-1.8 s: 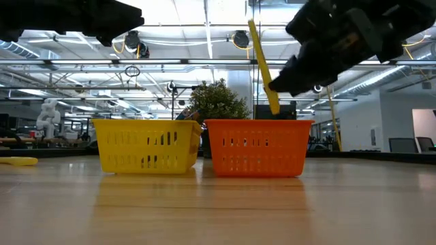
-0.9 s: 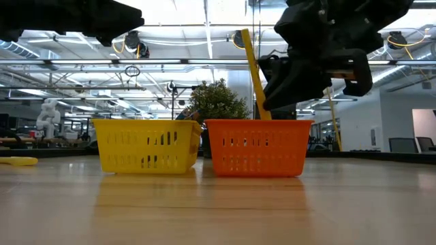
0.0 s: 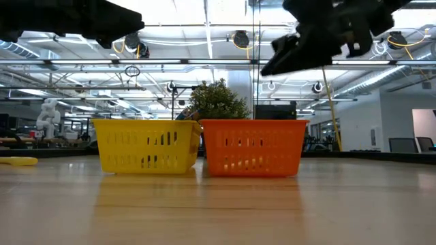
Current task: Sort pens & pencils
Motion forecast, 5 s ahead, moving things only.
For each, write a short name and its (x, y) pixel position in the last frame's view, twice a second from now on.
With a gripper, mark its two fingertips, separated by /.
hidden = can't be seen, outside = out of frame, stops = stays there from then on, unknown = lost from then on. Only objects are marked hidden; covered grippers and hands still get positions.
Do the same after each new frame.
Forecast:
yellow pen with clip: (8, 161) (8, 161) (8, 161) (8, 161) (12, 161) (30, 160) (35, 160) (28, 159) (25, 160) (41, 142) (109, 73)
robot's left gripper: (144, 24)/(141, 17) (144, 27)/(142, 20) (139, 46)/(137, 41) (133, 68)/(131, 60) (27, 152)/(22, 147) (47, 140)/(40, 137) (47, 142)/(40, 142) (38, 159)/(28, 162) (44, 161)/(39, 163) (62, 148)/(61, 148) (153, 38)/(153, 37)
robot's right gripper: (272, 73)/(264, 74) (281, 44)/(283, 48) (279, 57)/(279, 62) (279, 57)/(279, 62) (279, 56)/(279, 61) (279, 56)/(279, 61) (279, 58)/(279, 62) stops

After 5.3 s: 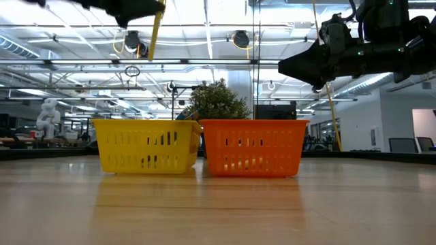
yellow pen with clip: (157, 24) (154, 42) (166, 45) (193, 47) (212, 39) (216, 30) (218, 32) (223, 27) (253, 24) (261, 26) (261, 27)
robot's left gripper: (163, 12)/(163, 11) (157, 24)/(157, 22) (165, 20)/(164, 18) (202, 32)/(201, 30) (215, 16)/(215, 13) (216, 5)/(215, 3) (218, 8)/(217, 5) (208, 21)/(207, 9) (163, 15)/(160, 1) (143, 28)/(137, 14) (143, 30)/(138, 15)
robot's right gripper: (279, 63)/(280, 68) (279, 64)/(280, 69) (273, 66)/(272, 71) (228, 68)/(227, 76) (217, 54)/(216, 64) (217, 51)/(216, 58) (217, 57)/(216, 58) (221, 54)/(221, 55) (253, 49)/(253, 50) (259, 52)/(259, 53) (259, 52)/(259, 53)

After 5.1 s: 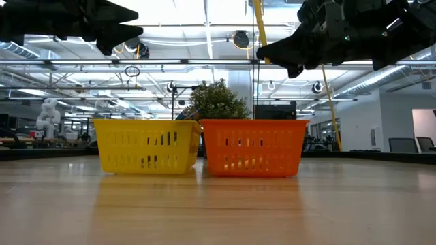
yellow pen with clip: (261, 27) (260, 33) (258, 38) (252, 51) (240, 84) (228, 119) (224, 135) stops
robot's right gripper: (259, 53)/(259, 54) (260, 55)/(259, 56) (265, 64)/(264, 65) (261, 98)/(260, 98) (255, 106)/(254, 105) (256, 106)/(253, 105) (254, 101)/(250, 99) (238, 85)/(239, 87) (225, 103)/(225, 103) (205, 121)/(205, 121) (208, 122)/(208, 122)

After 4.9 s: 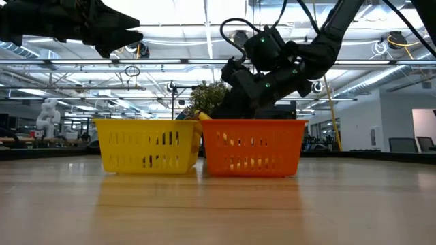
yellow pen with clip: (225, 136) (224, 136) (234, 152) (242, 165) stops
robot's right gripper: (207, 122)/(207, 122) (208, 118)/(208, 118) (211, 116)/(211, 116) (232, 83)/(232, 83) (294, 56)/(294, 56) (307, 50)/(307, 50) (310, 39)/(305, 44) (348, 57)/(335, 69) outside outside outside

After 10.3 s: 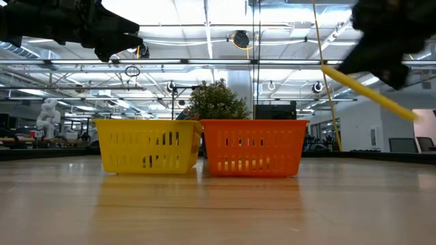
yellow pen: (369, 93) (270, 35) (269, 38) (269, 39) (257, 75) (247, 100) (242, 119) (244, 142) (243, 159) stops
robot's left gripper: (142, 41)/(139, 28) (150, 23)/(148, 5) (170, 17)/outside (170, 21)/(165, 2) (164, 19)/outside (164, 20)/(159, 1) (164, 24)/(158, 5) (164, 27)/(158, 9) (159, 33)/(154, 16) (136, 39)/(133, 25) (135, 40)/(131, 26)
robot's right gripper: (336, 74)/(336, 74) (275, 13)/(275, 13) (272, 15)/(272, 15) (271, 17)/(271, 17) (242, 34)/(242, 34) (237, 63)/(237, 63) (237, 62)/(236, 63) (240, 52)/(234, 56) (252, 12)/(247, 21) (262, 15)/(260, 22) (265, 15)/(263, 22)

